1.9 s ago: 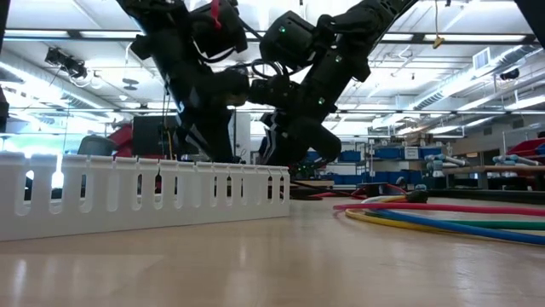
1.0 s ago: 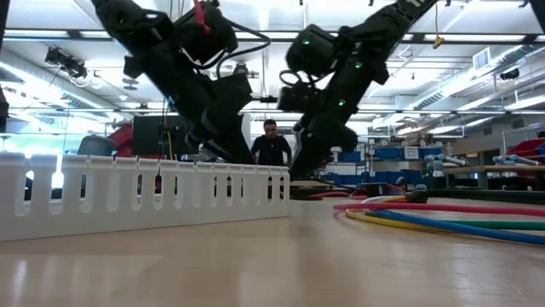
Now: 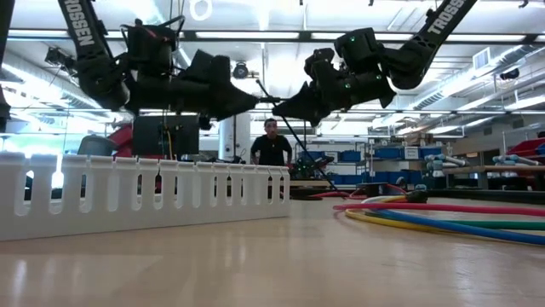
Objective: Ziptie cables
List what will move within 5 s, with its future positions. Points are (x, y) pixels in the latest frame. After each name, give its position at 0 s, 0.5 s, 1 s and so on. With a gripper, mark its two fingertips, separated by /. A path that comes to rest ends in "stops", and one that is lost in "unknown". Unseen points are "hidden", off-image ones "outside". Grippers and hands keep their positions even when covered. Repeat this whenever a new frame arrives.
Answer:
black zip tie: (297, 141) (296, 137) (296, 137) (296, 137) (295, 136) (295, 136) (295, 136) (294, 135) (295, 137) (291, 130) (290, 130)
robot's left gripper: (257, 105)/(260, 100) (264, 92)/(267, 88) (263, 97)/(265, 93) (262, 97)/(264, 92) (262, 94)/(264, 89) (266, 90)/(267, 85) (265, 90)/(267, 85) (265, 89)/(267, 84) (264, 83)/(266, 79) (263, 78)/(265, 73) (262, 70)/(264, 65)
robot's right gripper: (272, 108)/(272, 108) (271, 104)/(271, 104) (270, 101)/(270, 101) (271, 102)/(271, 102) (271, 102)/(271, 102) (271, 102)/(271, 102) (271, 101)/(271, 101) (269, 101)/(269, 101) (270, 105)/(270, 105) (267, 92)/(267, 92) (267, 90)/(267, 90)

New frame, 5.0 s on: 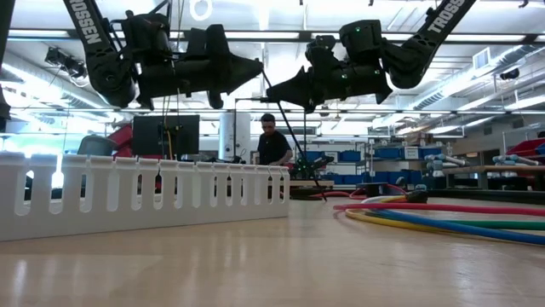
black zip tie: (290, 130) (290, 130) (290, 130) (279, 142) (267, 153) (257, 163) (250, 168) stops
robot's left gripper: (262, 70)/(264, 65) (267, 71)/(269, 66) (267, 71)/(268, 68) (267, 77)/(267, 76) (253, 105)/(253, 105) (246, 126)/(246, 126) (247, 129)/(247, 129) (245, 138)/(245, 138) (246, 132)/(246, 132) (247, 126)/(247, 126) (245, 132)/(245, 132)
robot's right gripper: (267, 90)/(267, 90) (267, 90)/(267, 90) (267, 90)/(267, 90) (268, 95)/(268, 95) (272, 110)/(271, 113) (273, 132)/(272, 125) (270, 173)/(266, 163) (256, 189)/(250, 177) (257, 196)/(249, 184) (263, 206)/(254, 194) (265, 204)/(257, 193)

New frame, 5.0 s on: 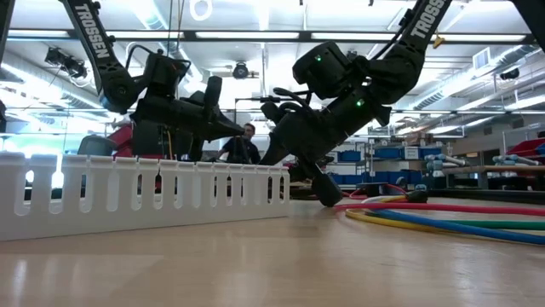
robot's left gripper: (245, 132)/(245, 132) (246, 130)/(246, 130) (247, 127)/(247, 127) (251, 120)/(251, 120) (249, 127)/(249, 127) stops
robot's right gripper: (265, 204)/(257, 193) (263, 200)/(259, 194) (265, 191)/(262, 185) (259, 192)/(255, 186) (260, 191)/(256, 185) (265, 201)/(261, 197) (269, 209)/(265, 204) (269, 213)/(265, 208) (262, 207)/(258, 203) (265, 213)/(263, 211) (252, 194)/(252, 194)

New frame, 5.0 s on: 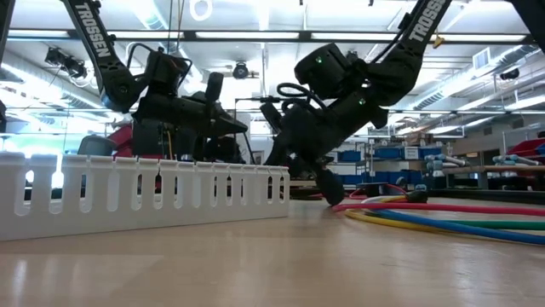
black zip tie: (255, 165) (255, 152) (255, 143) (257, 137) (257, 136) (257, 137) (257, 138) (256, 140) (256, 141) (256, 142) (251, 148)
robot's left gripper: (247, 129)/(247, 129) (256, 126)/(256, 126) (260, 117)/(260, 117) (261, 113)/(261, 113) (261, 115)/(261, 115) (261, 117)/(261, 117) (260, 120)/(260, 120) (260, 124)/(260, 124) (260, 127)/(260, 127) (259, 130)/(259, 130) (258, 133)/(258, 133)
robot's right gripper: (252, 194)/(252, 194) (249, 143)/(249, 143) (249, 125)/(249, 125) (256, 121)/(256, 122) (256, 121)/(256, 121) (255, 122)/(255, 122) (255, 122)/(255, 122) (255, 121)/(255, 121) (253, 113)/(253, 113) (253, 117)/(253, 118) (258, 114)/(257, 124)

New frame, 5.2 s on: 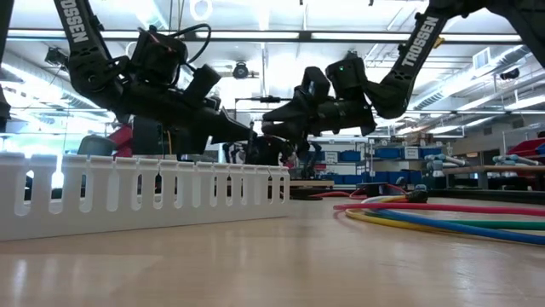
robot's left gripper: (257, 136)/(257, 136) (259, 134)/(259, 134) (262, 132)/(262, 132) (261, 135)/(261, 135) (260, 139)/(260, 139) (251, 152)/(251, 152) (230, 182)/(230, 182) (228, 175)/(232, 176) (262, 147)/(266, 145) (272, 135)/(276, 132) (271, 144)/(273, 141)
robot's right gripper: (264, 115)/(262, 125) (254, 114)/(254, 124) (252, 113)/(251, 116) (254, 118)/(254, 118) (257, 120)/(257, 120) (264, 131)/(264, 138) (283, 144)/(282, 154) (286, 144)/(286, 154) (319, 147)/(319, 154) (393, 151)/(394, 154) (437, 184)/(440, 190)

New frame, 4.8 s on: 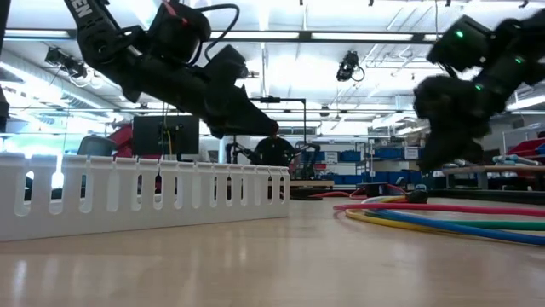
white slotted cable duct: (141, 194) (141, 194) (141, 194) (141, 190) (153, 174) (196, 159) (250, 178) (264, 185) (269, 188) stops
robot's left gripper: (275, 133)/(278, 129) (249, 159)/(251, 156) (220, 160)/(223, 154) (197, 207)/(200, 205) (255, 178)/(255, 178) (297, 148)/(297, 148) (334, 184)/(334, 184) (348, 174)/(351, 174) (340, 161)/(345, 161) (322, 136)/(326, 135) (291, 140)/(295, 139)
robot's right gripper: (420, 166)/(423, 172) (435, 189)/(438, 194) (435, 189)/(438, 194) (437, 189)/(439, 194) (426, 181)/(428, 186) (422, 179)/(424, 183) (420, 178)/(421, 182) (417, 178)/(419, 181) (419, 180)/(421, 183) (459, 198)/(463, 201) (480, 193)/(485, 196)

